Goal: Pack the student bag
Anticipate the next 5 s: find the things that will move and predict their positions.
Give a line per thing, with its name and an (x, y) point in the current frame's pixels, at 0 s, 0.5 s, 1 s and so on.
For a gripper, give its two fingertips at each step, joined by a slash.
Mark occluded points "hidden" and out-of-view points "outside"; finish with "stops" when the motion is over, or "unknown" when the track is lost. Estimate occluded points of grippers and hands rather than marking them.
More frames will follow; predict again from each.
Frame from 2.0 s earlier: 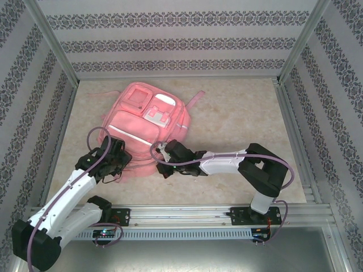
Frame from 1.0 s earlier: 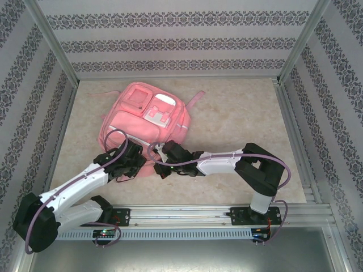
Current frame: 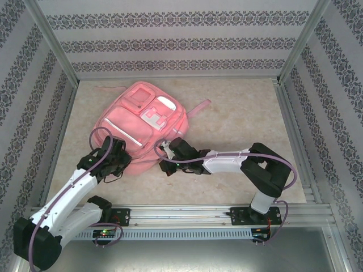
pink backpack: (140, 128) (140, 128) (139, 128) (139, 128) (139, 128) (140, 128) (143, 126) (149, 126) (154, 125) (162, 126) (178, 127)
robot's left gripper: (127, 161)/(127, 160) (122, 165)/(128, 157) (131, 168)/(136, 159) (132, 160)/(132, 160) (131, 160)/(131, 159) (134, 160)/(134, 159) (142, 158)/(142, 158) (166, 153)/(166, 152) (177, 151)/(177, 150) (179, 151)/(179, 151) (203, 154)/(203, 154)
robot's right gripper: (161, 165)/(161, 165) (153, 169)/(154, 168) (153, 167)/(153, 167) (156, 168)/(156, 168) (161, 165)/(161, 165) (172, 158)/(172, 158) (175, 153)/(177, 153) (193, 150)/(203, 149) (196, 153)/(207, 152) (208, 140)/(216, 142) (230, 135)/(238, 140)

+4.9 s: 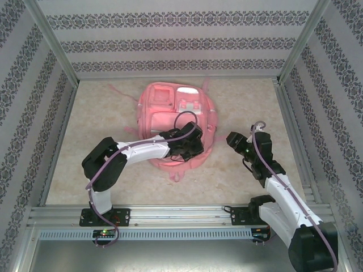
pink backpack: (176, 127) (185, 127) (187, 127) (185, 127) stops
robot's left gripper: (201, 151)/(201, 151) (197, 151)/(208, 149) (143, 137)/(152, 133) (127, 134)/(145, 127) (108, 129)/(129, 128) (101, 133)/(122, 132) (102, 134)/(123, 133) (110, 137)/(129, 138) (105, 126)/(125, 125) (101, 134)/(121, 132) (101, 132)/(121, 130)
robot's right gripper: (229, 135)/(237, 140) (226, 132)/(234, 138) (226, 127)/(233, 131) (222, 114)/(233, 119) (240, 117)/(261, 121) (233, 130)/(254, 129) (236, 129)/(257, 129) (235, 132)/(255, 132) (235, 120)/(255, 121) stops

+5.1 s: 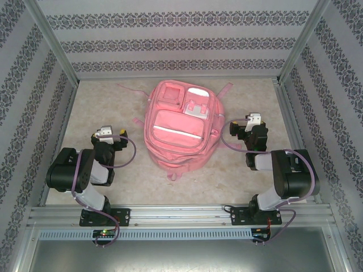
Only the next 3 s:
robot's left gripper: (101, 132)/(121, 130) (102, 132)/(122, 130) (103, 131)/(123, 130) (109, 130)/(128, 132) stops

